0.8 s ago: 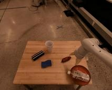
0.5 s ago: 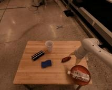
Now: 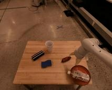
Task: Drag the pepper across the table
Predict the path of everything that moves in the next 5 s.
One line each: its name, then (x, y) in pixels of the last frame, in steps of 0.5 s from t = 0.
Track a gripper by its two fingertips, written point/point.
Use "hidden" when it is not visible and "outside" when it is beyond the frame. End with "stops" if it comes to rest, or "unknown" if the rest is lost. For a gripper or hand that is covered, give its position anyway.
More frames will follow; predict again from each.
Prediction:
dark red pepper: (66, 60) (66, 60) (66, 60) (66, 60) (66, 60) (66, 60) (67, 59) (69, 58) (70, 57) (73, 56) (74, 55)
robot's right gripper: (74, 64)/(68, 55) (74, 64)/(68, 55) (73, 63)/(67, 54) (70, 60)/(64, 53) (71, 60)/(64, 54) (70, 60)/(64, 56) (68, 58)/(67, 57) (70, 57)/(69, 56) (72, 56)/(71, 55) (74, 55)/(73, 54) (76, 54)/(75, 53)

